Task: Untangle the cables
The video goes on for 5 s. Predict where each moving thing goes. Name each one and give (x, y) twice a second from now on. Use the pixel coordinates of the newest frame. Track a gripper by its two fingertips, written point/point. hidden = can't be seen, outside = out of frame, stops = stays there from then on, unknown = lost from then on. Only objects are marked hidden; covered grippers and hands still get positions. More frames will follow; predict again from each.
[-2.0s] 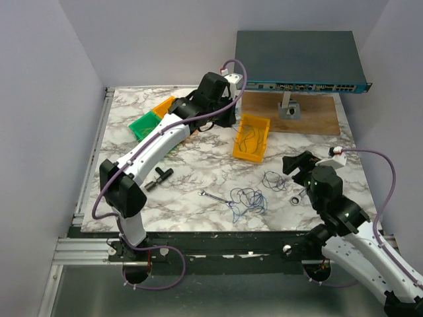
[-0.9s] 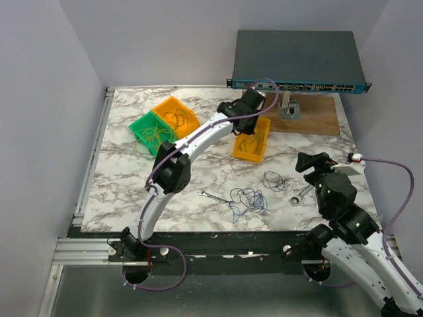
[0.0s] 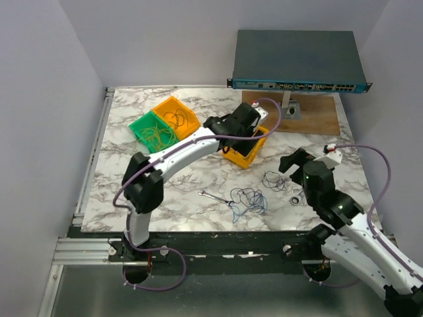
dark purple cable: (274, 181) hidden hidden (278, 177) (278, 177) (281, 179) (285, 181) (256, 160) (209, 134) (184, 123) (177, 119)
robot's left gripper: (232, 139)/(246, 150) (206, 152)/(227, 164) (186, 157)/(209, 165) (175, 155)/(199, 161) (177, 157)/(201, 163) (178, 158)/(202, 164) (178, 158)/(202, 164) (172, 157)/(196, 160) (147, 161)/(169, 153) (142, 166)/(162, 155) (146, 165)/(168, 157)
robot's right gripper: (283, 158)/(303, 168) (268, 176)/(289, 185) (269, 182)/(285, 187) (272, 169)/(272, 169) (262, 161)/(284, 168) (269, 172)/(291, 177) (281, 179)/(281, 179) (252, 159)/(253, 159) (196, 130)/(196, 130) (176, 117)/(176, 117) (173, 124)/(185, 122)

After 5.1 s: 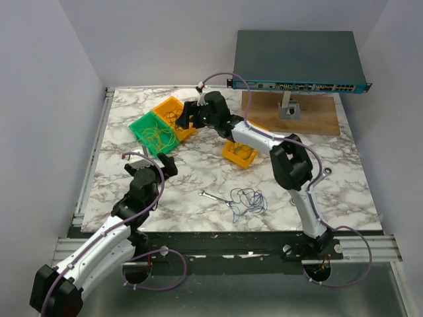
blue cable: (248, 204) (248, 204) (248, 204) (248, 204) (249, 205) (263, 199) (283, 193) (270, 190) (256, 186) (243, 182) (243, 186)
dark purple cable: (247, 199) (247, 199) (247, 199) (247, 199) (248, 199) (245, 188) (233, 174) (234, 178) (235, 182) (236, 186) (237, 189)
robot's left gripper: (150, 163)/(172, 156) (176, 160)/(197, 164) (221, 172)/(234, 189) (240, 185)/(249, 200) (240, 192)/(248, 203) (242, 197)/(242, 197) (198, 166)/(198, 166) (159, 159)/(159, 159) (218, 173)/(218, 173) (228, 177)/(235, 189) (231, 178)/(237, 190)
robot's right gripper: (175, 124)/(189, 121) (205, 146)/(219, 142) (249, 183)/(265, 185) (261, 205)/(271, 208) (264, 205)/(264, 205) (273, 197)/(273, 197) (297, 192)/(297, 193) (310, 184)/(310, 184) (272, 175)/(273, 175) (257, 170)/(257, 170) (255, 176)/(255, 175)

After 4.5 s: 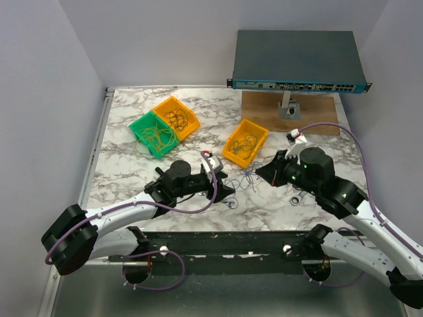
blue cable: (243, 182) (243, 186) (243, 191) (243, 193) (289, 178) (296, 169) (265, 163) (251, 153) (241, 146) stops
dark purple cable: (236, 186) (237, 189) (239, 191) (240, 193) (218, 184) (206, 177) (205, 174) (205, 173) (202, 173) (187, 171) (183, 171)
robot's left gripper: (229, 177)/(235, 190) (232, 179)/(237, 189) (235, 181)/(239, 191) (240, 188)/(240, 188) (209, 161)/(210, 161) (186, 161)/(186, 161) (187, 158)/(187, 158) (187, 159)/(187, 159) (188, 159)/(188, 159) (166, 153)/(166, 153) (165, 157)/(165, 157)
robot's right gripper: (257, 171)/(257, 171) (254, 177)/(255, 176) (251, 182)/(252, 182) (251, 184)/(251, 184) (293, 167)/(294, 167) (314, 166)/(314, 166) (272, 154)/(273, 154) (252, 136)/(253, 137) (251, 131)/(252, 131) (251, 132)/(251, 132) (247, 146)/(247, 146)

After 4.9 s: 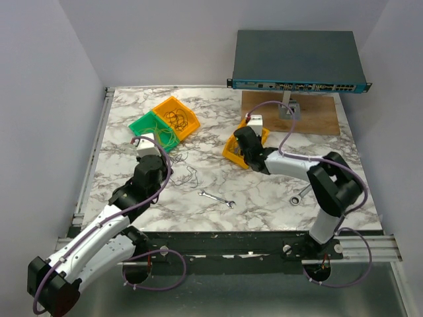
dark purple cable: (182, 170) (184, 172) (185, 174) (186, 176) (186, 176) (185, 164) (180, 132) (177, 108) (180, 115) stops
robot's left gripper: (164, 156)/(164, 156) (176, 163)/(176, 163) (177, 170)/(188, 172) (174, 172)/(196, 175) (180, 178)/(198, 181) (191, 169)/(192, 169) (193, 106)/(193, 106) (181, 106)/(182, 106) (173, 116)/(179, 113) (160, 113)/(181, 106) (154, 142)/(175, 139)
robot's right gripper: (248, 145)/(249, 145) (245, 139)/(257, 140) (247, 142)/(270, 144) (247, 146)/(269, 148) (245, 146)/(267, 147) (245, 146)/(267, 148) (246, 147)/(267, 149) (247, 147)/(267, 148) (246, 148)/(267, 149) (245, 148)/(266, 149) (257, 159)/(277, 155)

